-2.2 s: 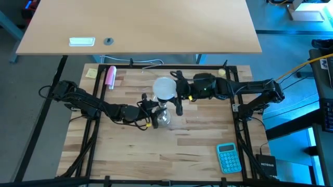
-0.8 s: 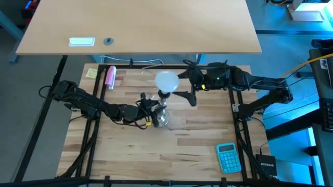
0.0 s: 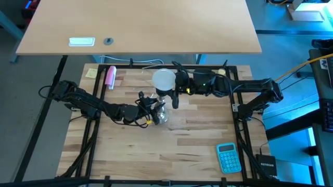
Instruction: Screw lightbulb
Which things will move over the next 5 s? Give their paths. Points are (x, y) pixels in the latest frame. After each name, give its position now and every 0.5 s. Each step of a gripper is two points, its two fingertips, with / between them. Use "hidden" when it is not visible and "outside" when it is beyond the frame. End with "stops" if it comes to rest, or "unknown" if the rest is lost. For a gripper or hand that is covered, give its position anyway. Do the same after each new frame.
white light bulb: (164, 80) (175, 104) (172, 98) (162, 73) (160, 68) (159, 73) (168, 96) (169, 96) (167, 79) (164, 71) (163, 74)
silver lamp base with black socket: (161, 107) (162, 128) (163, 125) (156, 101) (154, 95) (155, 98) (165, 117) (164, 123) (161, 108) (157, 100) (157, 101)
robot's left gripper: (162, 99)/(165, 103) (169, 120)/(169, 125) (169, 118)/(169, 123) (158, 92)/(162, 95) (155, 87)/(158, 90) (155, 89)/(159, 92) (168, 108)/(169, 113) (169, 121)/(168, 126) (165, 102)/(167, 106) (157, 91)/(160, 94) (157, 91)/(160, 94)
robot's right gripper: (157, 86)/(158, 81) (170, 116)/(166, 111) (165, 110)/(161, 100) (174, 87)/(177, 74) (152, 78)/(158, 67) (153, 77)/(156, 72) (162, 103)/(160, 98) (166, 110)/(163, 105) (171, 90)/(174, 76) (158, 84)/(161, 73) (155, 78)/(158, 72)

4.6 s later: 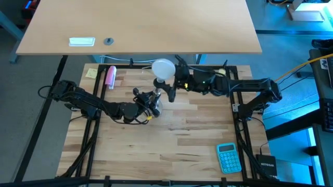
white light bulb: (163, 70) (163, 75) (173, 93) (169, 83) (162, 67) (159, 67) (163, 74) (181, 95) (173, 84) (165, 69) (161, 70)
silver lamp base with black socket: (157, 99) (157, 102) (161, 120) (159, 111) (156, 97) (153, 94) (155, 100) (162, 124) (161, 114) (155, 99) (153, 99)
robot's left gripper: (157, 91)/(160, 94) (157, 91)/(160, 95) (170, 116)/(169, 120) (170, 112)/(170, 116) (156, 89)/(159, 92) (154, 88)/(157, 91) (155, 90)/(159, 93) (170, 118)/(168, 123) (170, 109)/(170, 114) (154, 91)/(158, 94) (152, 89)/(155, 92)
robot's right gripper: (155, 82)/(159, 71) (155, 80)/(157, 75) (171, 108)/(167, 103) (167, 103)/(163, 90) (169, 85)/(173, 73) (151, 77)/(156, 65) (153, 77)/(155, 72) (174, 109)/(170, 104) (168, 99)/(164, 87) (168, 83)/(172, 70) (151, 78)/(155, 66)

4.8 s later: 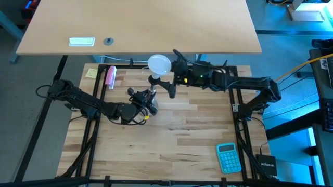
white light bulb: (159, 66) (164, 76) (170, 86) (175, 96) (169, 84) (163, 71) (161, 67) (166, 78) (174, 93) (175, 89) (161, 71)
silver lamp base with black socket: (152, 96) (155, 105) (157, 115) (160, 124) (156, 112) (151, 100) (150, 95) (154, 105) (156, 120) (155, 119) (150, 105)
robot's left gripper: (152, 89)/(155, 92) (152, 89)/(155, 92) (163, 101)/(164, 106) (167, 119)/(165, 124) (164, 104)/(165, 108) (151, 89)/(154, 92) (151, 89)/(154, 92) (151, 91)/(155, 94) (164, 123)/(162, 128) (165, 115)/(164, 119) (154, 96)/(156, 99)
robot's right gripper: (156, 80)/(159, 68) (150, 74)/(153, 64) (159, 91)/(157, 85) (168, 107)/(164, 102) (173, 95)/(173, 80) (166, 85)/(168, 73) (151, 76)/(155, 64) (153, 77)/(154, 72) (174, 113)/(169, 108) (166, 105)/(160, 93) (171, 91)/(173, 78)

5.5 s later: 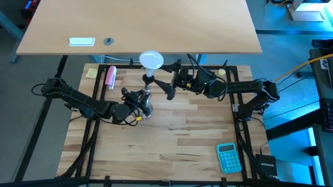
white light bulb: (151, 62) (152, 62) (156, 76) (168, 96) (165, 85) (153, 66) (150, 62) (149, 66) (181, 95) (175, 94) (172, 97)
silver lamp base with black socket: (146, 98) (146, 98) (150, 104) (151, 120) (149, 112) (145, 99) (144, 97) (144, 98) (148, 122) (149, 114) (150, 104)
robot's left gripper: (146, 89)/(150, 92) (146, 89)/(150, 92) (152, 96)/(154, 100) (157, 120)/(156, 125) (156, 105)/(157, 110) (145, 90)/(148, 94) (143, 89)/(147, 92) (144, 90)/(147, 93) (154, 119)/(153, 125) (152, 106)/(153, 111) (152, 96)/(154, 100)
robot's right gripper: (154, 78)/(157, 66) (145, 70)/(150, 58) (149, 81)/(149, 74) (169, 114)/(163, 109) (161, 103)/(155, 87) (167, 85)/(169, 73) (146, 74)/(149, 62) (142, 71)/(144, 64) (183, 112)/(175, 108) (170, 102)/(166, 97) (171, 105)/(170, 100)

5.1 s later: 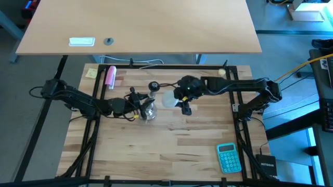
white light bulb: (172, 99) (178, 103) (183, 107) (188, 111) (189, 111) (188, 115) (190, 123) (195, 128) (200, 130) (204, 130) (205, 130)
silver lamp base with black socket: (150, 102) (146, 106) (142, 109) (138, 113) stops
robot's left gripper: (153, 96)/(155, 100) (152, 97)/(155, 104) (144, 105)/(147, 113) (139, 106)/(141, 115) (127, 102)/(129, 110) (126, 98)/(127, 106) (127, 103)/(127, 105) stops
robot's right gripper: (173, 105)/(172, 100) (184, 112)/(184, 108) (191, 116)/(191, 112) (191, 118)/(192, 108) (195, 112)/(195, 101) (198, 103)/(198, 92) (199, 104)/(200, 98) (195, 97)/(198, 94) (208, 98)/(208, 97) (207, 103)/(207, 101) (205, 101)/(206, 98)

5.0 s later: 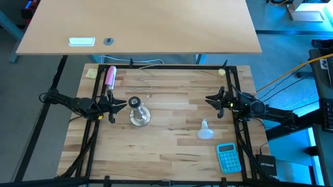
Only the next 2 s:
white light bulb: (205, 130) (202, 129) (199, 129) (196, 128) (191, 124)

